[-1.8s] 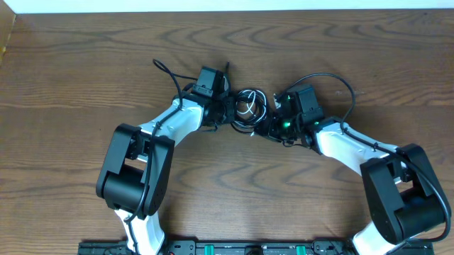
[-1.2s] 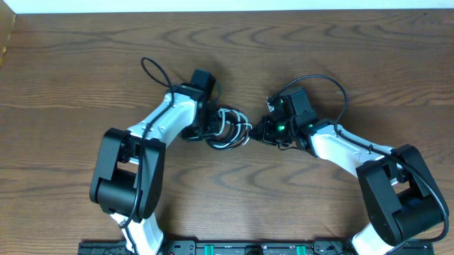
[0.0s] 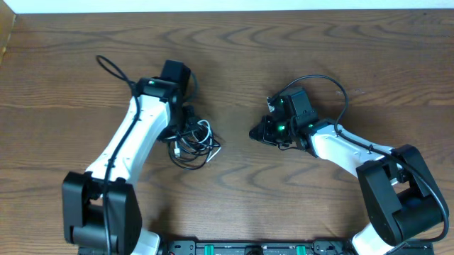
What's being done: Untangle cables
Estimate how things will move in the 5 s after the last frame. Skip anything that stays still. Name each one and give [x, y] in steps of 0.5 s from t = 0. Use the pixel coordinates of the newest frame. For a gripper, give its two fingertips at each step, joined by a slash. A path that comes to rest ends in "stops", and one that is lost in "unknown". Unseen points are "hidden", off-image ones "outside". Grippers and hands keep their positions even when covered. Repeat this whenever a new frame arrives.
black coiled cable: [191, 145] [214, 140] [223, 138] stops
white USB cable: [200, 141] [221, 140] [230, 140] stops
robot's left gripper: [183, 135]/[186, 134] [203, 140]/[208, 139] [207, 142]/[211, 141] stops
robot's right gripper: [250, 134]/[250, 134] [249, 134]/[249, 134] [241, 135]/[241, 135] [242, 132]/[242, 132] [257, 131]/[257, 131] [270, 128]/[271, 128] [247, 132]/[255, 133] [237, 148]/[244, 150] [231, 151]/[237, 156] [227, 141]/[230, 144] [242, 129]/[247, 136]

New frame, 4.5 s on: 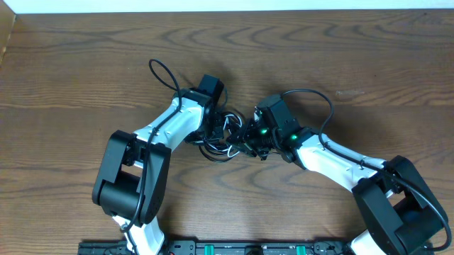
white USB cable: [229, 138] [231, 138] [232, 136] [233, 134] [233, 134] [233, 135] [234, 135] [235, 135] [236, 136] [234, 130] [231, 121]
robot's right gripper: [227, 141]/[230, 144] [242, 129]/[247, 136] [238, 132]/[244, 137] [234, 124]/[237, 126] [237, 122]/[241, 124] [240, 130]/[245, 133] [232, 122]/[237, 125] [230, 117]/[235, 120] [224, 120]/[224, 120] [222, 114]/[222, 114] [243, 91]/[243, 91]

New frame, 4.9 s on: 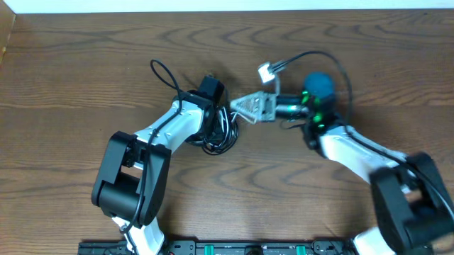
black coiled cable: [218, 132] [210, 133] [206, 133] [215, 133] [216, 133] [216, 133] [216, 132] [215, 128] [207, 127] [189, 129] [170, 129]
white USB cable: [231, 121] [234, 121] [238, 123] [239, 131] [237, 135] [234, 135] [231, 130] [228, 114] [226, 108] [229, 108] [241, 104]
robot's left gripper: [205, 140]/[211, 139] [186, 143]/[198, 140] [185, 142]/[198, 139] [193, 138]/[206, 135] [195, 137]/[207, 134] [195, 137]/[207, 134] [195, 137]/[207, 134] [195, 136]/[207, 134] [189, 136]/[202, 134] [156, 140]/[168, 136] [139, 141]/[151, 136]
robot's right gripper: [233, 103]/[233, 103] [257, 90]/[257, 90] [258, 97]/[258, 97] [249, 106]/[254, 109] [227, 123]/[234, 127] [216, 122]/[219, 123] [209, 123]/[212, 124] [213, 99]/[213, 99] [224, 99]/[224, 99] [254, 86]/[254, 86] [291, 86]/[291, 86]

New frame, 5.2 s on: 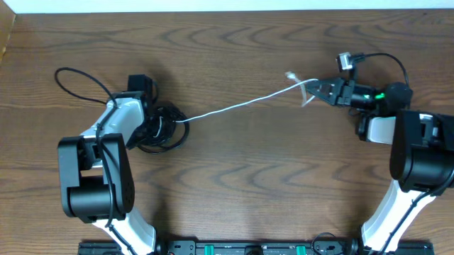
black coiled cable: [162, 128] [157, 130] [144, 134] [131, 138] [130, 133] [146, 122] [158, 117] [163, 116] [171, 115] [177, 115] [179, 115]
white USB cable: [248, 103] [258, 108] [254, 112] [248, 115] [248, 123] [249, 137] [255, 140] [255, 137] [248, 128] [245, 124] [245, 123]
robot's left gripper: [130, 144]/[141, 138] [125, 147]/[137, 139] [113, 152]/[124, 142] [106, 156]/[112, 142] [106, 148]/[110, 134] [126, 130]/[133, 118] [135, 126]/[143, 115] [137, 124]/[146, 113] [151, 123]/[158, 113] [162, 127]/[167, 116] [163, 127]/[167, 116]
robot's right gripper: [307, 88]/[307, 88] [319, 97]/[319, 97] [326, 102]/[326, 102] [326, 101]/[326, 101] [322, 109]/[322, 109] [310, 112]/[310, 112] [330, 113]/[341, 121] [307, 94]/[328, 107] [301, 116]/[324, 133] [265, 103]/[285, 115] [203, 123]/[219, 140]

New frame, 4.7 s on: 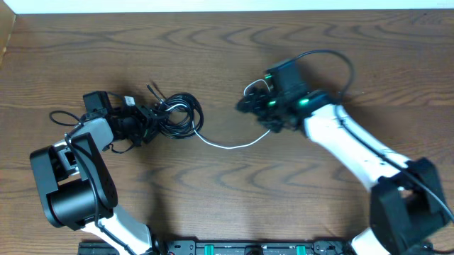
black coiled cable: [179, 115] [179, 115] [179, 115] [179, 115] [179, 115] [180, 115] [187, 120] [211, 127] [239, 128] [233, 129] [230, 143]
white USB cable: [245, 123] [245, 123] [244, 123] [243, 123] [241, 123] [238, 121] [241, 122] [250, 131] [252, 143] [247, 145] [250, 140]
robot's left gripper: [163, 127]/[167, 116] [163, 127]/[168, 116] [164, 127]/[168, 116] [164, 127]/[168, 116] [164, 127]/[168, 116] [164, 126]/[166, 121] [163, 126]/[164, 123] [156, 127]/[160, 116] [166, 147]/[172, 129] [189, 145]/[203, 131] [183, 145]/[200, 132]
robot's right gripper: [234, 106]/[254, 120] [197, 130]/[209, 146] [208, 128]/[213, 133] [203, 119]/[212, 120] [197, 151]/[204, 147] [210, 144]/[210, 144] [225, 130]/[225, 130] [250, 106]/[250, 106] [239, 101]/[239, 101] [230, 110]/[230, 110] [241, 94]/[241, 94]

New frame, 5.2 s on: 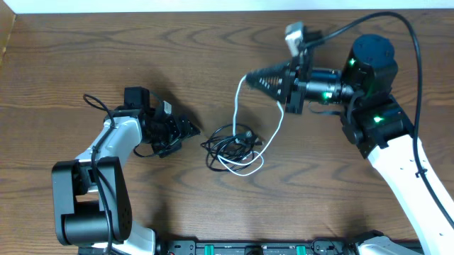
black coiled cable: [230, 147] [243, 123] [264, 147] [265, 147] [265, 147] [263, 144] [246, 127] [213, 102] [201, 109] [199, 128] [201, 132]
white USB cable: [252, 135] [245, 145] [257, 164] [273, 167] [279, 169] [279, 168] [277, 162] [267, 150] [255, 149] [246, 155] [237, 160]
robot's left gripper: [181, 145]/[198, 132] [173, 148]/[192, 135] [172, 149]/[192, 136] [185, 130]/[209, 123] [228, 136]/[253, 140] [242, 135]/[258, 138] [225, 118]/[227, 118] [196, 97]/[197, 96] [185, 105]/[188, 103] [178, 122]/[190, 116] [178, 123]/[188, 118]
robot's right gripper: [249, 75]/[249, 75] [230, 126]/[230, 126] [262, 156]/[262, 156] [304, 159]/[304, 159] [318, 157]/[318, 157] [318, 157]/[318, 157] [315, 155]/[315, 155] [307, 149]/[307, 149] [281, 152]/[281, 152] [257, 154]/[257, 154] [240, 161]/[240, 161]

